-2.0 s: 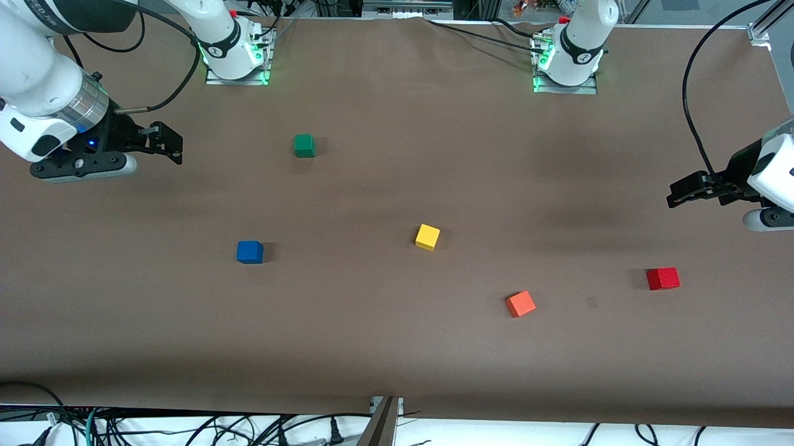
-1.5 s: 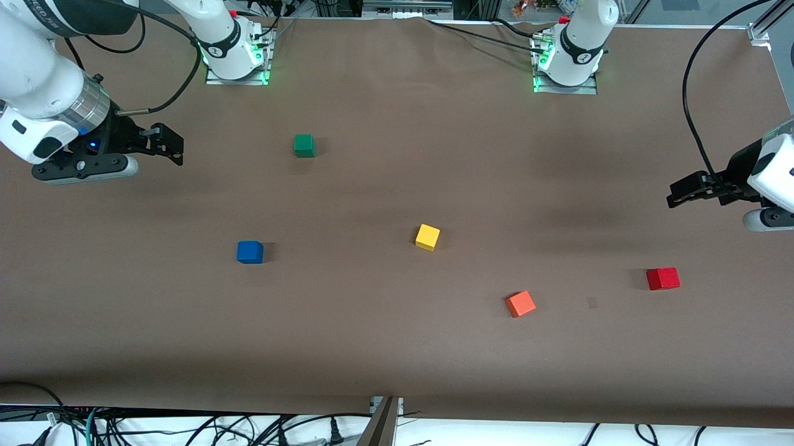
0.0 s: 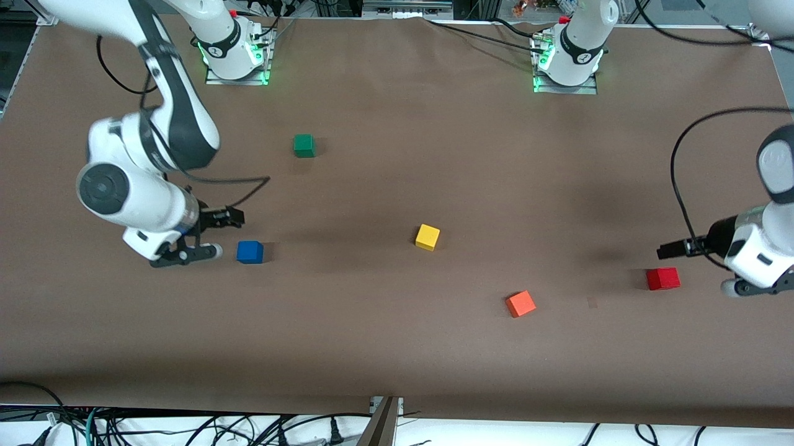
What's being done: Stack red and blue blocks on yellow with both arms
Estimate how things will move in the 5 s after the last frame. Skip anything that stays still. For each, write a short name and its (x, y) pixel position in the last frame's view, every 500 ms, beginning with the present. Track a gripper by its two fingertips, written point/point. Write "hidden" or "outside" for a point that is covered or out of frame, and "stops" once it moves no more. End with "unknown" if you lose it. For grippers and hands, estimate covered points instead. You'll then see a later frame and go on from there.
red block: (663, 279) (663, 279) (663, 279) (663, 279) (656, 282) (614, 292) (519, 266) hidden (433, 235) stops
robot's left gripper: (660, 255)/(699, 249) (647, 288)/(682, 286) (654, 288)/(688, 287) (655, 287)/(687, 285) (655, 288)/(674, 288) (607, 299)/(627, 301) (511, 276)/(531, 279) (441, 242)/(461, 250) (422, 235)/(440, 243) (415, 231)/(433, 240) (420, 240)/(449, 253)
robot's right gripper: (200, 232)/(237, 226) (227, 262)/(260, 257) (232, 261)/(263, 257) (239, 257)/(260, 254) (239, 262)/(258, 259) (239, 269)/(260, 265) (255, 266)/(278, 261) (232, 258)/(254, 254) stops

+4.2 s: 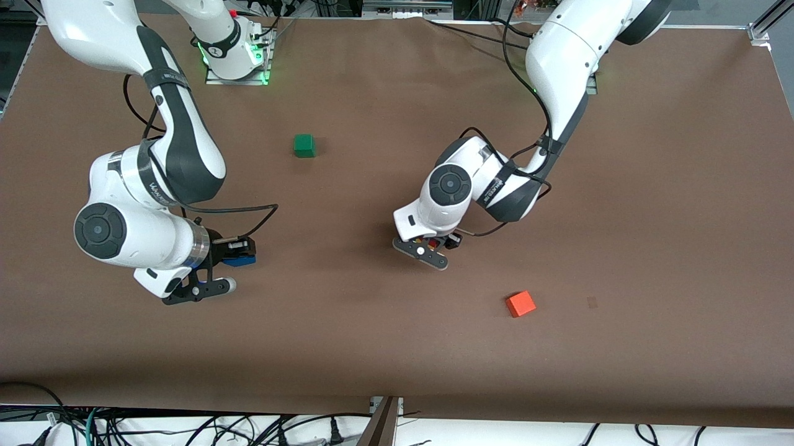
blue block: (239, 253) (242, 252) (278, 241) (320, 229) (405, 212) (425, 223) stops
robot's left gripper: (419, 234)/(437, 243) (416, 232)/(435, 241) (437, 253)/(474, 265) (574, 308)/(622, 309) (695, 275)/(747, 266) (685, 237)/(736, 227) (671, 208)/(721, 200) (659, 190)/(709, 185) stops
robot's right gripper: (228, 258)/(250, 254) (228, 258)/(250, 254) (238, 256)/(260, 251) (308, 232)/(331, 231) (411, 216)/(433, 216) (419, 231)/(440, 230) (422, 231)/(443, 230) (420, 230)/(441, 229) (418, 229)/(442, 228) (414, 228)/(447, 227) (385, 224)/(424, 224)

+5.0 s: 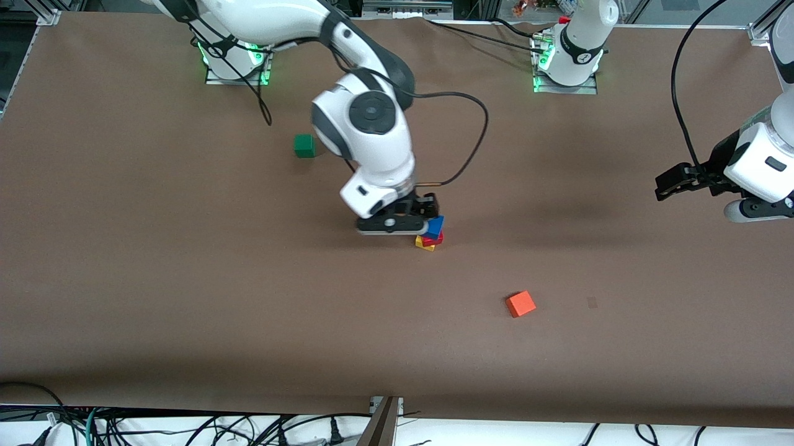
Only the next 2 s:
robot's right gripper: (385, 224)/(424, 224) (301, 216)/(344, 217) (195, 202)/(240, 200) (151, 173)/(195, 170) (129, 176)/(174, 172)

